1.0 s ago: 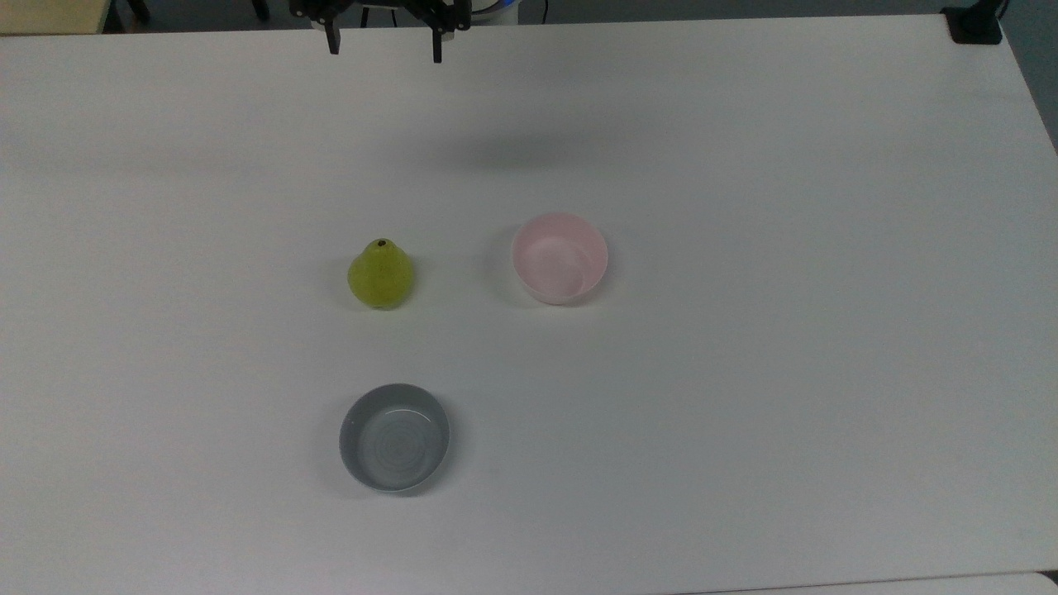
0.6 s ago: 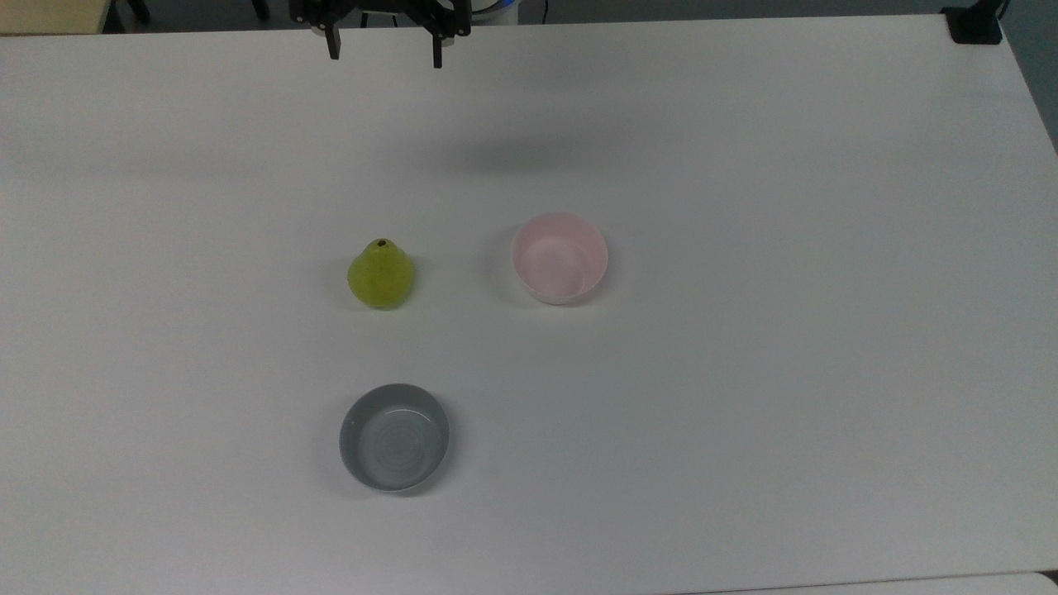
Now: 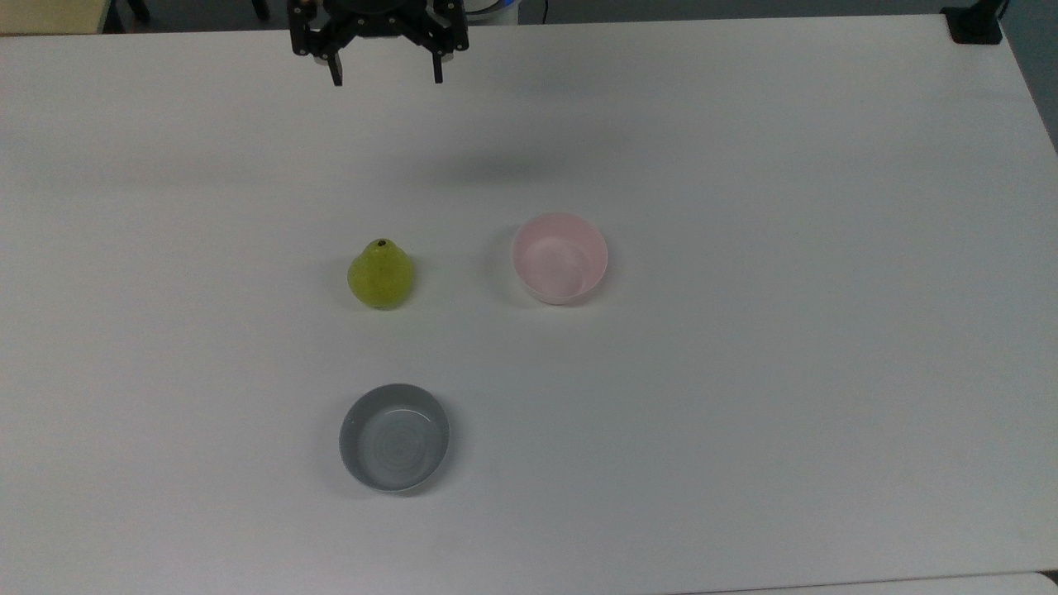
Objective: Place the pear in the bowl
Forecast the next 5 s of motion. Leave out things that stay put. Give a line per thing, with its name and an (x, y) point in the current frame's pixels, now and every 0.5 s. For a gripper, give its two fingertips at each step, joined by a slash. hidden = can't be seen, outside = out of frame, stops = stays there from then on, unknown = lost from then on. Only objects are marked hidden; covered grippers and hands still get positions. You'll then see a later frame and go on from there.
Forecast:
green pear: (380, 274) (380, 274) (380, 274) (380, 274) (379, 273) (380, 274) (380, 268) (379, 239) (376, 201) (437, 186) (538, 189)
gripper: (340, 78)/(434, 78) (317, 153)/(405, 147) (333, 216)/(414, 208) (337, 257)/(413, 253) (335, 266)/(408, 264) (341, 269)/(402, 267) (341, 268)/(402, 266) (337, 231)/(403, 231) (331, 184)/(403, 184) (394, 190)/(464, 189) (514, 186)/(581, 183)

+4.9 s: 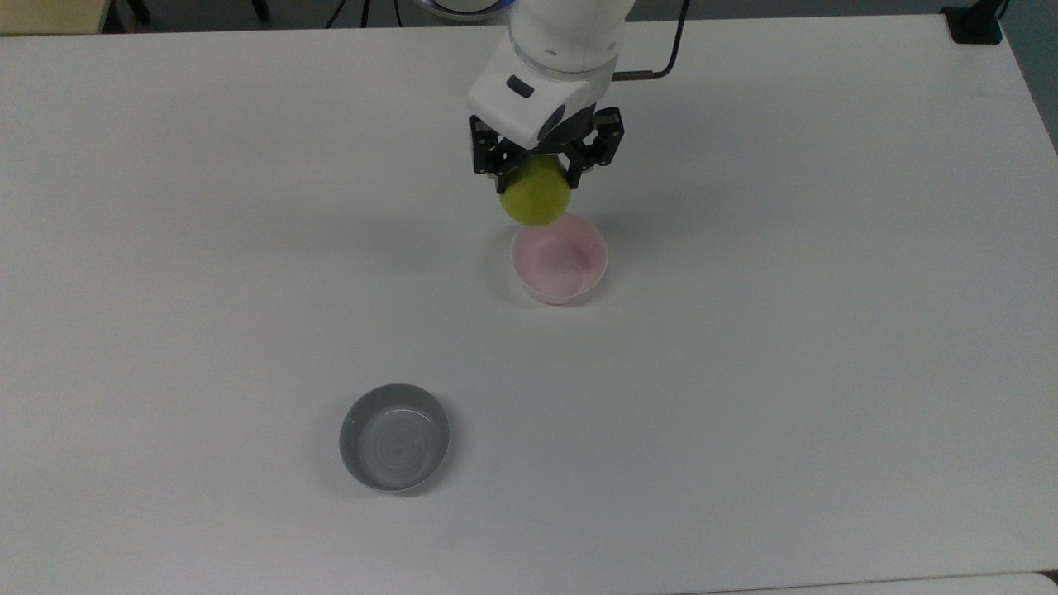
green pear: (536, 187) (553, 200) (557, 235) (557, 245) (564, 253) stops
gripper: (504, 187)/(571, 185) (527, 199)/(590, 194) (529, 234)/(589, 229) (529, 243)/(587, 238) (539, 251)/(596, 245) (541, 253)/(598, 246) (532, 253)/(599, 246) (505, 236)/(582, 232) (387, 114)/(480, 125) (329, 40)/(427, 58) (333, 40)/(430, 56)

